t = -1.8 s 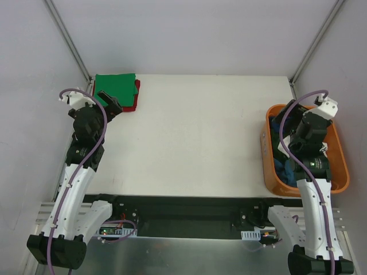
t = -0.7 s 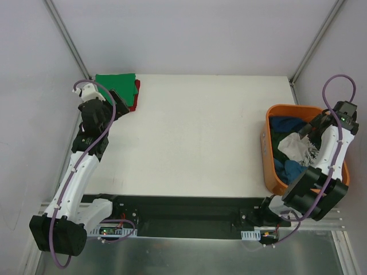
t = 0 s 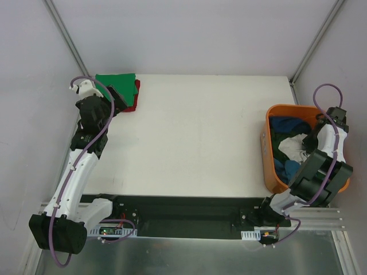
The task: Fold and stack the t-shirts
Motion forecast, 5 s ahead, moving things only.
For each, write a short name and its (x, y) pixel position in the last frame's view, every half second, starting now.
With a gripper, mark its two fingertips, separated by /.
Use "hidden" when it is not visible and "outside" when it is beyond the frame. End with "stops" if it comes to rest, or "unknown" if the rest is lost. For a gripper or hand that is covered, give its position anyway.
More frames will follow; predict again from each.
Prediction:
white t-shirt with green sleeves: (294, 148) (298, 146) (302, 119) (277, 88) (226, 79) (198, 117) (196, 136) (196, 136) (195, 136) (193, 137) (188, 131)
robot's left gripper: (101, 105)/(121, 96) (99, 105)/(119, 95) (99, 106)/(119, 96) (100, 108)/(120, 98) (100, 109)/(119, 99) (99, 111)/(118, 99) (117, 114)/(134, 104) (150, 136)/(163, 127) (164, 135)/(165, 135) (158, 134)/(159, 134) (155, 131)/(156, 131)
robot's right gripper: (306, 151)/(307, 151) (322, 133)/(323, 133) (350, 84)/(350, 84) (311, 36)/(312, 36) (240, 21)/(240, 21) (200, 77)/(207, 72) (219, 125)/(238, 119) (228, 141)/(247, 141) (228, 145)/(246, 147) (221, 150)/(236, 152) (221, 150)/(221, 150)

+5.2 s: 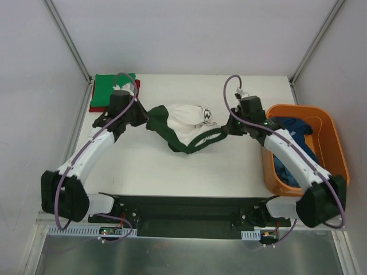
white t-shirt with green sleeves: (185, 127) (190, 104) (182, 79) (188, 51) (185, 118) (188, 144) (188, 143) (188, 142) (189, 140) (189, 140) (191, 130)
robot's left gripper: (151, 117)/(151, 117) (114, 63)/(114, 63) (125, 15)/(125, 15) (118, 13)/(119, 13) (135, 148)/(141, 145) (129, 134)/(145, 125) (153, 126)/(169, 121) (152, 142)/(168, 136) (166, 144)/(183, 140) (142, 152)/(159, 144) (144, 146)/(161, 138)
robot's right gripper: (225, 130)/(225, 130) (256, 78)/(256, 78) (236, 27)/(236, 27) (251, 29)/(251, 29) (223, 144)/(225, 143) (213, 146)/(230, 144) (213, 159)/(232, 160) (215, 138)/(232, 141) (212, 105)/(228, 107) (211, 161)/(230, 161) (215, 139)/(232, 144)

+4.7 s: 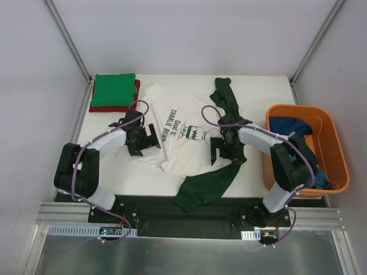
white t-shirt with green sleeves: (189, 140) (193, 122) (193, 119) (194, 118) (194, 118) (191, 120) (187, 122) (187, 122) (191, 113) (194, 102) (199, 117)
robot's left gripper: (143, 154)/(160, 147) (147, 135)/(163, 128) (137, 130)/(154, 122) (126, 145)/(136, 137) (130, 147)/(136, 142) (129, 140)/(130, 140) (121, 142)/(121, 142) (122, 145)/(123, 145) (122, 126)/(122, 126) (88, 54)/(89, 54) (50, 51)/(51, 51)
robot's right gripper: (213, 164)/(231, 166) (218, 116)/(234, 120) (222, 119)/(240, 120) (228, 139)/(247, 143) (231, 138)/(250, 142) (231, 153)/(251, 157) (228, 171)/(242, 174) (229, 180)/(235, 182) (237, 136)/(237, 136) (305, 67)/(305, 67) outside

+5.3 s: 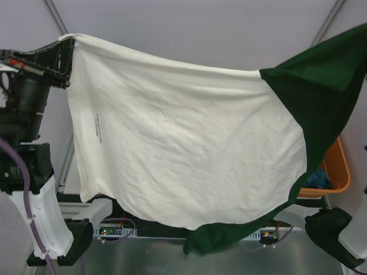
white t-shirt with green sleeves: (206, 136) (199, 143) (196, 142) (196, 142) (196, 146) (196, 148) stops
robot's left gripper: (70, 34)/(71, 34) (135, 88)/(136, 88) (145, 91)/(146, 91) (144, 98)/(144, 98) (139, 103)/(139, 103) (137, 110)/(137, 109) (130, 118)/(140, 112) (126, 116)/(142, 107) (130, 126)/(146, 117) stops
robot's right gripper: outside (259, 67)/(259, 67) (245, 80)/(245, 80) (251, 91)/(251, 91) (258, 114)/(258, 114) (258, 131)/(258, 131) (247, 146)/(256, 146) (226, 149)/(238, 147) (229, 153)/(235, 153) (238, 141)/(239, 141) (236, 131)/(241, 131)

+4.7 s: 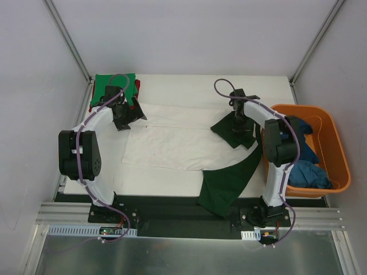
white t-shirt with green sleeves: (196, 149) (196, 149) (196, 149) (196, 149) (196, 149) (196, 149) (196, 149) (197, 143) (198, 135) stops
robot's left gripper: (130, 127)/(146, 118) (130, 127)/(146, 118) (130, 127)/(146, 118) (130, 127)/(146, 118) (130, 127)/(146, 118) (130, 126)/(145, 117) (136, 122)/(152, 114) (142, 121)/(156, 113) (143, 113)/(157, 104) (124, 131)/(139, 120) (125, 151)/(132, 143)
robot's right gripper: (239, 135)/(241, 135) (228, 138)/(234, 138) (231, 147)/(236, 147) (234, 147)/(234, 147) (224, 153)/(224, 153) (208, 153)/(225, 155) (221, 135)/(239, 139) (224, 129)/(241, 133) (224, 117)/(240, 120) (218, 129)/(236, 126) (219, 159)/(237, 156)

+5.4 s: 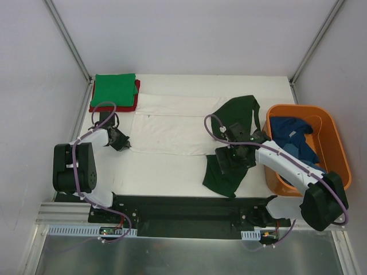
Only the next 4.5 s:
white t-shirt with green sleeves: (198, 134) (198, 134) (198, 136) (196, 134) (196, 128) (196, 125) stops
robot's left gripper: (129, 147)/(129, 146) (128, 147)/(129, 147) (128, 146)/(128, 146) (126, 150)/(126, 149) (128, 135)/(128, 135) (130, 126)/(130, 125) (129, 124)/(131, 122) (122, 122)/(134, 108) (130, 127)/(144, 114) (130, 129)/(144, 117)
robot's right gripper: (223, 174)/(242, 169) (221, 196)/(234, 189) (227, 193)/(227, 193) (227, 176)/(228, 176) (234, 138)/(234, 138) (236, 122)/(237, 122) (234, 116)/(238, 115) (231, 112)/(249, 108) (215, 125)/(231, 126) (218, 115)/(220, 115)

